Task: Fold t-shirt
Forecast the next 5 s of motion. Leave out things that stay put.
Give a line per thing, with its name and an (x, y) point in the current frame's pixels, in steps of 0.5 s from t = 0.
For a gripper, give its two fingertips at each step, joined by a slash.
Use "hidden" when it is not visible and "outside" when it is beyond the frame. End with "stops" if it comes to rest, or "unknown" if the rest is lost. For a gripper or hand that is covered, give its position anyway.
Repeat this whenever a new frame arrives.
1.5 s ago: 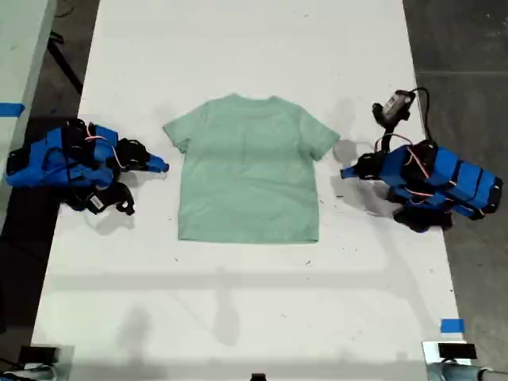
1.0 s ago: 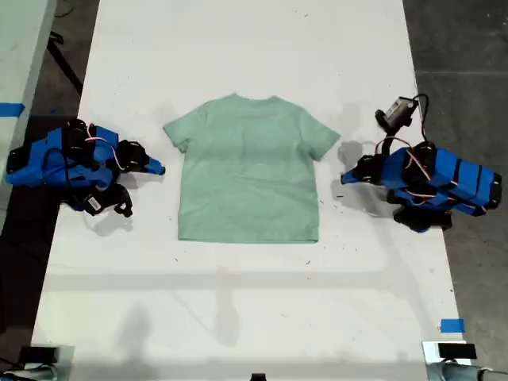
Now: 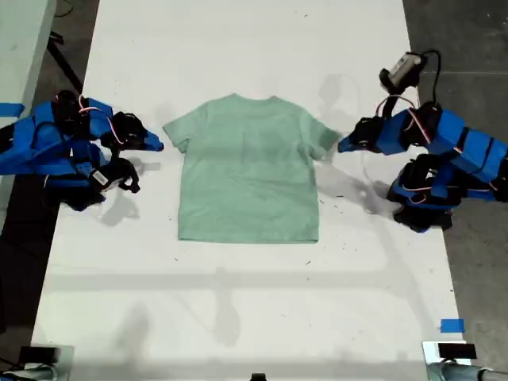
robot's left gripper: (160, 150)/(160, 150) (163, 120)/(163, 120) (162, 118)/(167, 116) (161, 117)/(167, 115) (161, 117)/(166, 116) (161, 117)/(166, 116) (161, 118)/(166, 117) (161, 118)/(166, 117) (161, 119)/(166, 118) (162, 121)/(167, 120) (163, 121)/(171, 120)
robot's right gripper: (342, 149)/(342, 149) (351, 116)/(350, 115) (355, 114)/(336, 114) (351, 127)/(334, 129) (345, 134)/(337, 135) (344, 134)/(343, 134) (351, 123)/(350, 123) (311, 118)/(310, 118) (286, 129)/(285, 129) (270, 136)/(269, 136) (278, 134)/(264, 135)

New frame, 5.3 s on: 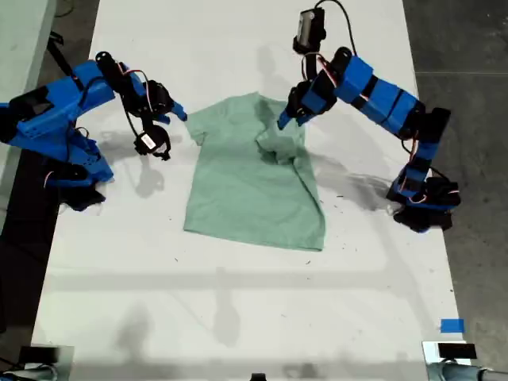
mint green t-shirt: (253, 173) (253, 173) (253, 173) (243, 168) (226, 158) (220, 154) (221, 156) stops
robot's left gripper: (172, 122)/(183, 120) (180, 118)/(193, 117) (185, 124)/(198, 123) (184, 121)/(185, 121) (168, 84)/(169, 84) (213, 91)/(213, 91) (230, 108)/(233, 107) (220, 99)/(234, 100) (185, 128)/(199, 131) (174, 140)/(187, 143) (174, 141)/(187, 144)
robot's right gripper: (298, 123)/(285, 123) (315, 129)/(304, 130) (319, 130)/(309, 130) (324, 132)/(314, 132) (328, 136)/(320, 135) (332, 139)/(324, 139) (340, 144)/(331, 143) (337, 149)/(329, 148) (318, 162)/(302, 166) (298, 174)/(282, 180) (288, 182)/(283, 184)

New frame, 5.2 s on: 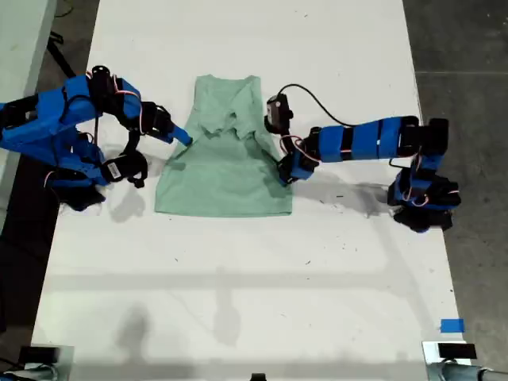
mint green t-shirt: (225, 152) (239, 160) (235, 162) (231, 163) (229, 163) stops
robot's left gripper: (174, 141)/(186, 144) (175, 141)/(187, 144) (175, 141)/(187, 144) (175, 141)/(187, 144) (175, 143)/(188, 145) (176, 145)/(188, 148) (166, 177)/(178, 180) (169, 187)/(181, 189) (175, 192)/(178, 193) (160, 176)/(161, 176) (191, 186)/(191, 187)
robot's right gripper: (286, 181)/(285, 181) (303, 185)/(302, 186) (268, 182)/(267, 182) (248, 195)/(241, 196) (257, 173)/(243, 176) (259, 172)/(248, 175) (279, 160)/(268, 162) (292, 152)/(282, 154) (298, 154)/(289, 156) stops

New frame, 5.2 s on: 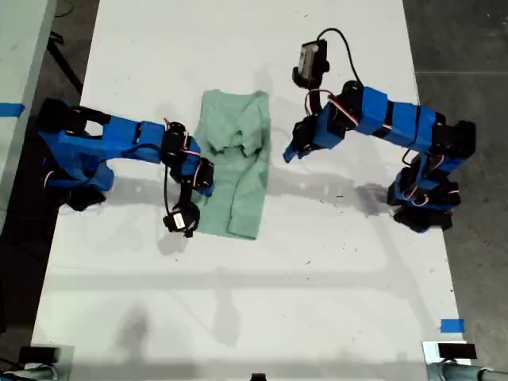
mint green t-shirt: (230, 164) (230, 164) (230, 164) (230, 164) (230, 164) (231, 164) (234, 167) (235, 168) (236, 167) (238, 159) (238, 157)
robot's left gripper: (209, 194)/(209, 194) (220, 186)/(236, 193) (179, 178)/(194, 185) (178, 199)/(192, 206) (184, 212)/(198, 219) (191, 220)/(192, 221) (198, 230)/(199, 230) (199, 246)/(199, 246) (203, 191)/(204, 192) (205, 149)/(206, 149) (209, 140)/(212, 140)
robot's right gripper: (298, 155)/(290, 157) (300, 159)/(292, 160) (299, 178)/(287, 181) (280, 209)/(263, 214) (267, 219)/(249, 224) (262, 226)/(260, 227) (270, 231)/(269, 231) (274, 240)/(272, 241) (267, 195)/(266, 196) (268, 152)/(266, 152) (268, 143)/(266, 143)

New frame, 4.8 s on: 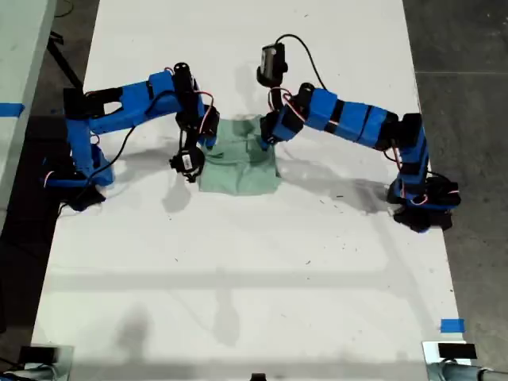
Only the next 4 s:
robot's left gripper: (208, 144)/(208, 144) (193, 103)/(209, 105) (151, 75)/(160, 73) (163, 161)/(163, 161) (163, 177)/(163, 177) stops
robot's right gripper: (267, 145)/(265, 145) (289, 123)/(268, 125) (354, 100)/(339, 98) (345, 169)/(344, 169) (293, 170)/(293, 170) (242, 164)/(242, 164) (246, 150)/(246, 150) (257, 108)/(257, 108) (287, 117)/(286, 117)

